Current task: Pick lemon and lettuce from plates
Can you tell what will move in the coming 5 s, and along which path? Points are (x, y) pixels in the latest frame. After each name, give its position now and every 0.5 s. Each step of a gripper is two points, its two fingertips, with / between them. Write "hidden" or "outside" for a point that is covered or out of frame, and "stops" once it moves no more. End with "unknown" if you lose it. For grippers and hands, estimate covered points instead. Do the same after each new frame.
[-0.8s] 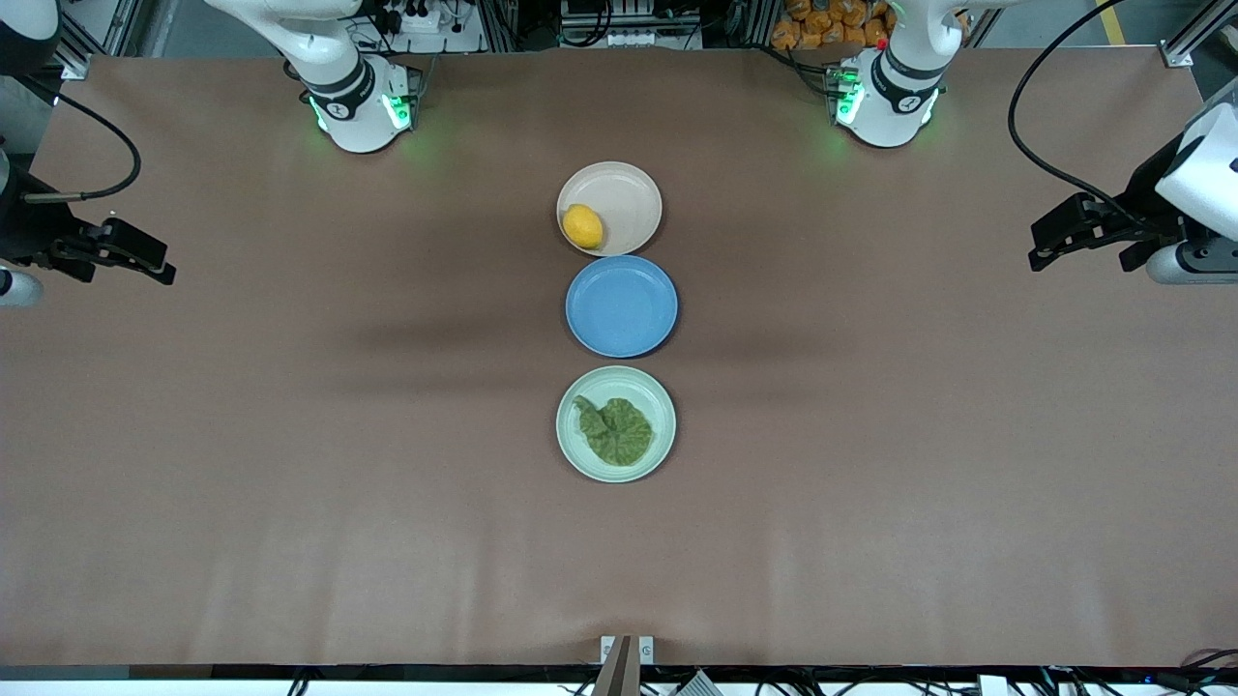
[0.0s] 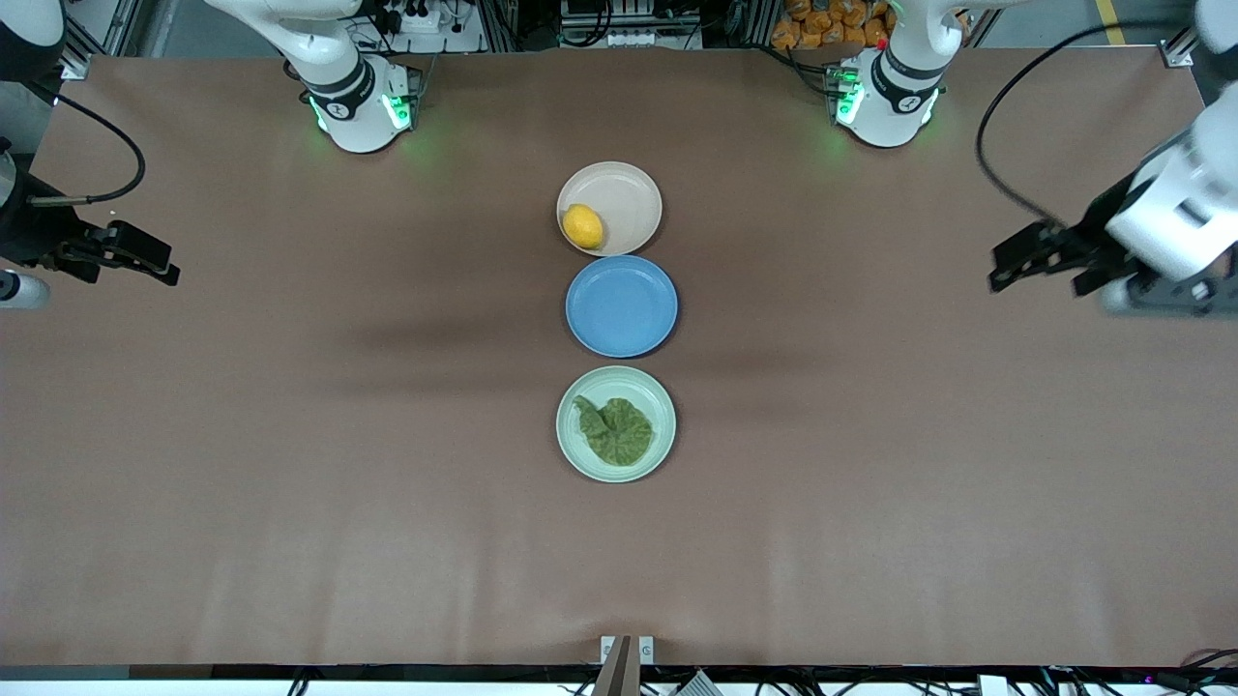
green lettuce leaf: (615, 429) (615, 429) (615, 429) (615, 429) (615, 429) (615, 429) (615, 429) (609, 434) (632, 450) (738, 476) (845, 498)
robot's left gripper: (991, 287)/(1068, 290) (869, 350)/(939, 360) (729, 411)/(790, 426) (640, 414)/(694, 435) (616, 415)/(666, 437) (605, 415)/(654, 437) (597, 405)/(639, 426) (613, 419)/(630, 427) (632, 428)/(633, 428) (733, 448)/(734, 448) (848, 477)/(849, 477)
robot's right gripper: (101, 276)/(174, 278) (156, 272)/(224, 271) (243, 266)/(302, 261) (306, 263)/(362, 256) (392, 252)/(445, 243) (476, 230)/(528, 222) (513, 227)/(562, 222) (528, 229)/(577, 229) (549, 224)/(596, 225) (560, 226)/(602, 228) (572, 227)/(606, 229)

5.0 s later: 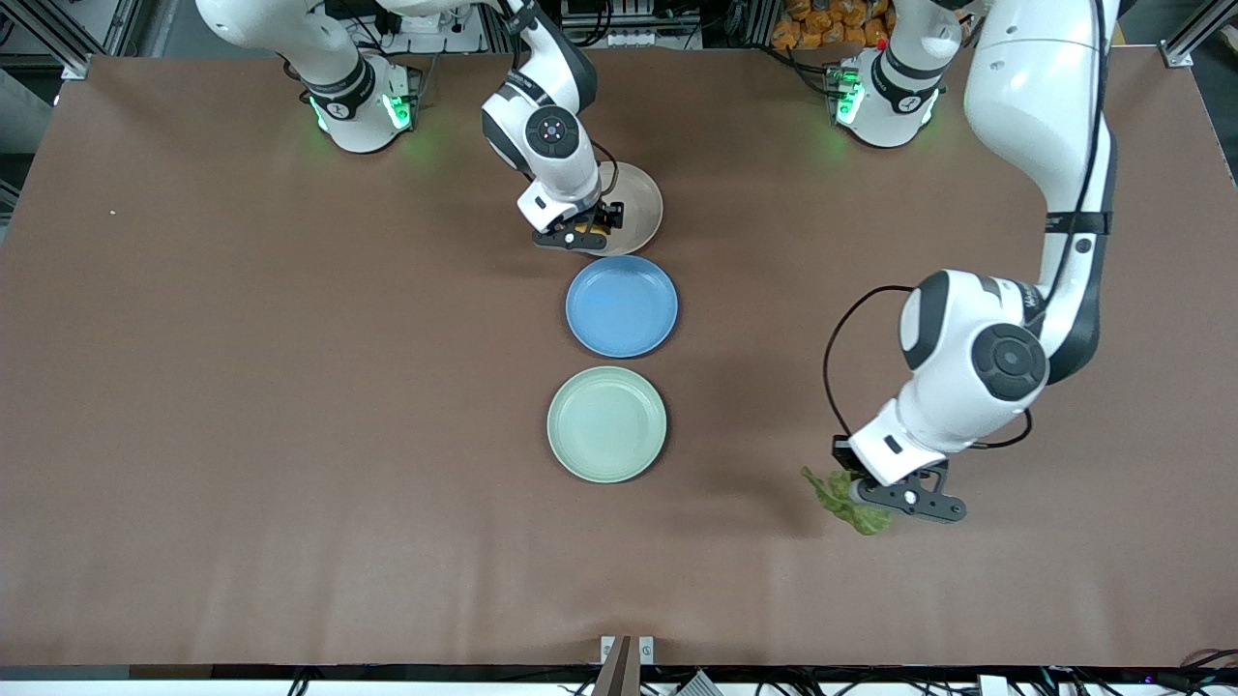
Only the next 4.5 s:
yellow lemon: (582, 226) (570, 250) (481, 311) (361, 352) (321, 370) stops
green lettuce leaf: (853, 499) (857, 485) (863, 467) stops
robot's left gripper: (854, 477)/(855, 477) (866, 470)/(874, 471) (870, 470)/(915, 480) (903, 461)/(964, 473) (974, 430)/(1043, 439) (1022, 381)/(1097, 386) (1056, 313)/(1137, 315) (1075, 270)/(1159, 273) (1049, 261)/(1131, 265) (1041, 258)/(1128, 260)
robot's right gripper: (572, 227)/(607, 229) (558, 245)/(594, 250) (466, 309)/(502, 314) (333, 355)/(370, 356) (297, 371)/(334, 370) (278, 382)/(328, 381) (219, 368)/(275, 367) (155, 324)/(221, 321) (61, 296)/(139, 293) (49, 280)/(127, 276)

